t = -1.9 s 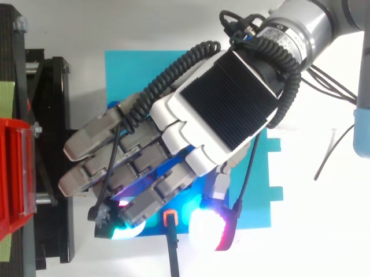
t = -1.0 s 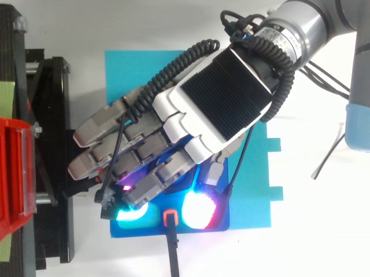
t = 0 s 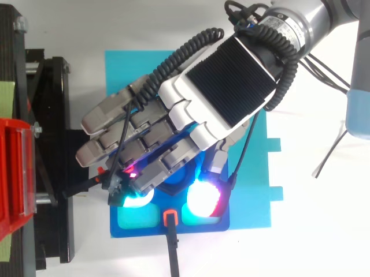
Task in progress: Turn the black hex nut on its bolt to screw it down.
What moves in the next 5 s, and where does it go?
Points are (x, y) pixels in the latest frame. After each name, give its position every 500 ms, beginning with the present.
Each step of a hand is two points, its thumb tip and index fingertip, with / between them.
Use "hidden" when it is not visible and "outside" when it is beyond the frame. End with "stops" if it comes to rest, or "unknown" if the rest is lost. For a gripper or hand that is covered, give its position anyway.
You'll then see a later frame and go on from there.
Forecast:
five-fingered robot hand: (201, 204)/(137, 199) (207, 203)/(137, 196) (214, 203)/(137, 193) (225, 201)/(139, 189) (231, 186)/(143, 175) (238, 171)/(148, 161) (229, 181)/(136, 175) (190, 211)/(112, 204) (190, 214)/(115, 209) (195, 208)/(124, 206) (199, 208)/(129, 206)

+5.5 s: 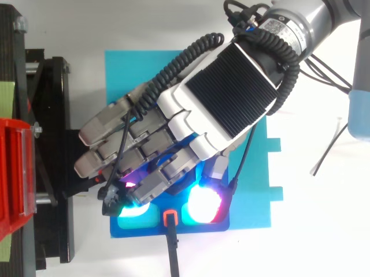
five-fingered robot hand: (202, 210)/(132, 209) (200, 205)/(134, 206) (200, 203)/(136, 203) (200, 201)/(138, 202) (201, 200)/(140, 200) (202, 199)/(141, 200) (213, 208)/(145, 214) (230, 206)/(154, 210) (245, 162)/(173, 151) (298, 158)/(225, 140) (342, 145)/(272, 120)

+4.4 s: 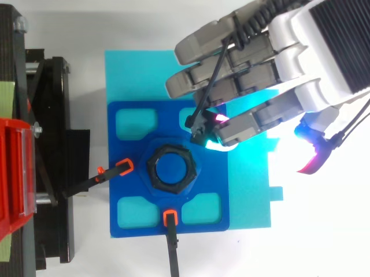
five-fingered robot hand: (292, 159)/(220, 143) (338, 148)/(260, 123) (369, 124)/(350, 98) (369, 98)/(315, 78) (369, 94)/(305, 76) (369, 95)/(296, 72) (369, 95)/(288, 67) stops

